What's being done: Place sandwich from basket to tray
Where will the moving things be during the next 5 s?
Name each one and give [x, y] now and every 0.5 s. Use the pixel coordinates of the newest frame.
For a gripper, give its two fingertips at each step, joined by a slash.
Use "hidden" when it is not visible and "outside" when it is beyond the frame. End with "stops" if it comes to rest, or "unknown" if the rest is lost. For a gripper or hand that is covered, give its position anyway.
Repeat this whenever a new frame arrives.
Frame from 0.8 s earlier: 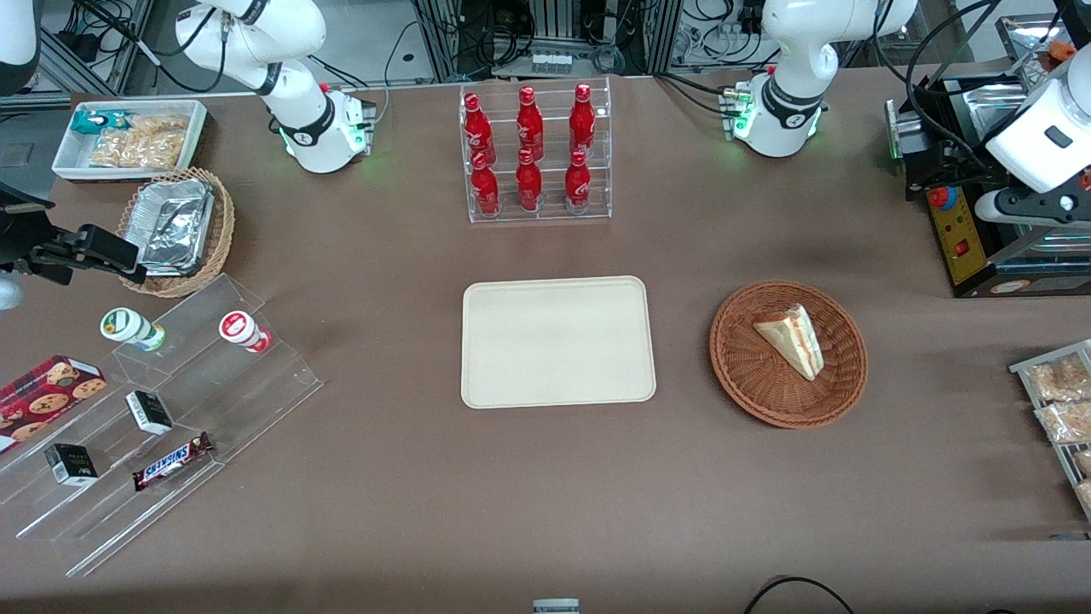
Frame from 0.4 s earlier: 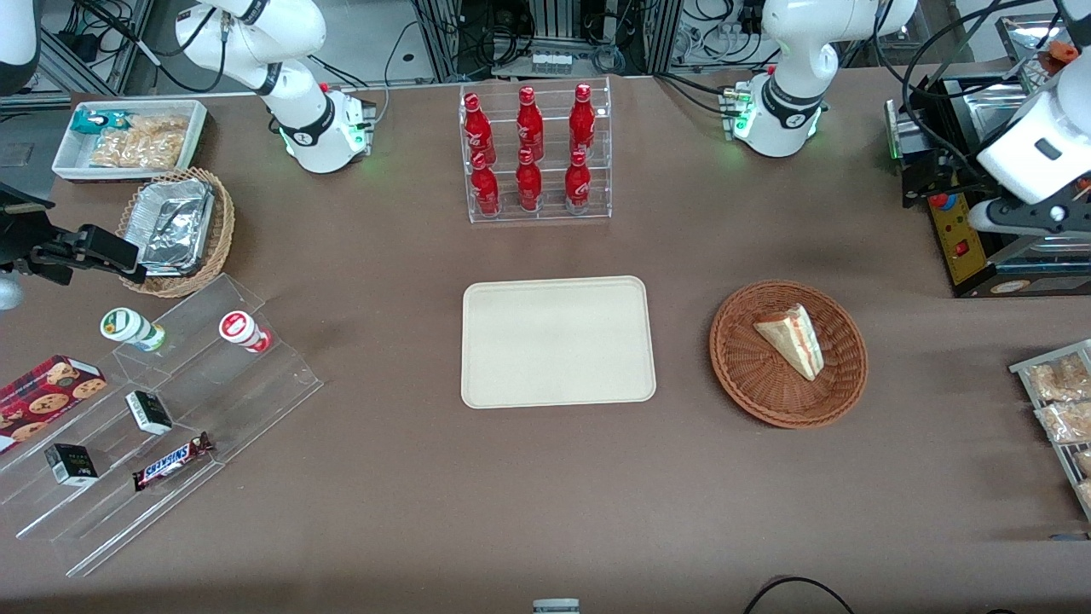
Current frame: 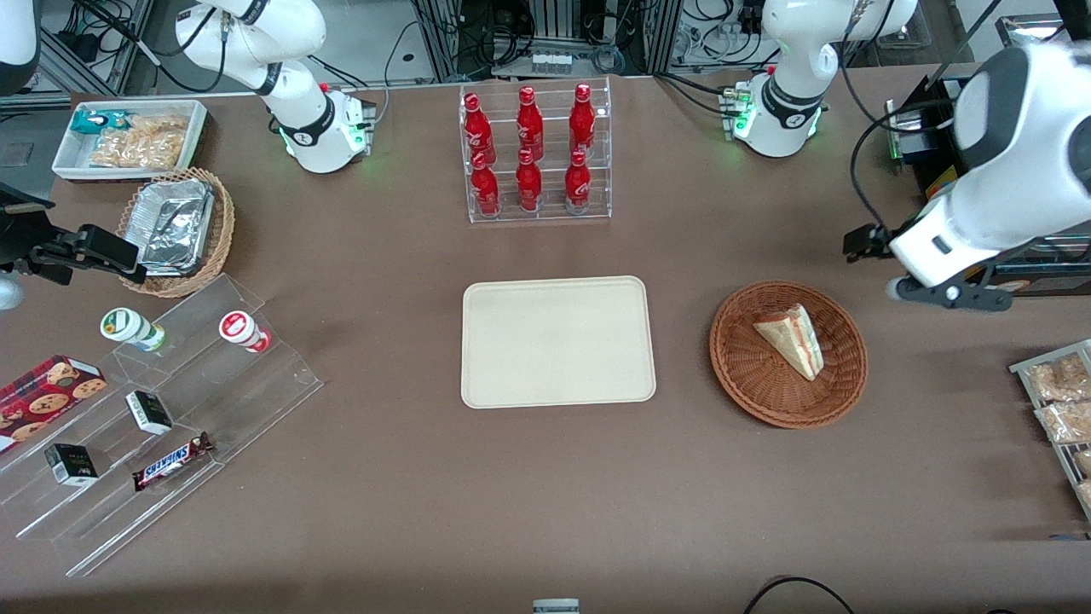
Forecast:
wrapped triangular sandwich: [793, 339] [793, 339] [793, 339] [793, 339] [792, 341] [780, 347] [713, 347] [611, 340] [570, 336] [555, 335] [552, 334]
gripper: [851, 258]/[913, 265] [814, 299]/[867, 300] [795, 331]/[835, 308] [784, 342]/[814, 310] [777, 345]/[796, 320] [780, 338]/[788, 332] [711, 326]/[719, 325] [601, 315]/[609, 314] [551, 313]/[559, 312] [547, 320]/[562, 318] [538, 323]/[585, 313]

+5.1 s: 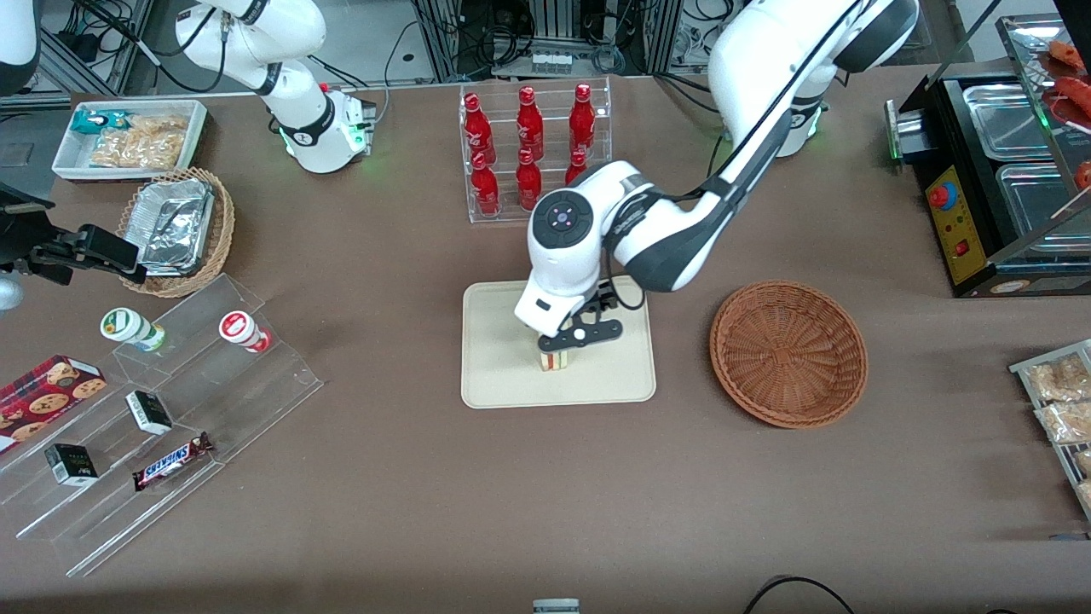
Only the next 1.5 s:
gripper: [549, 326]/[597, 315] [632, 351]/[683, 331] [727, 327]/[783, 311] [801, 267]/[865, 262]

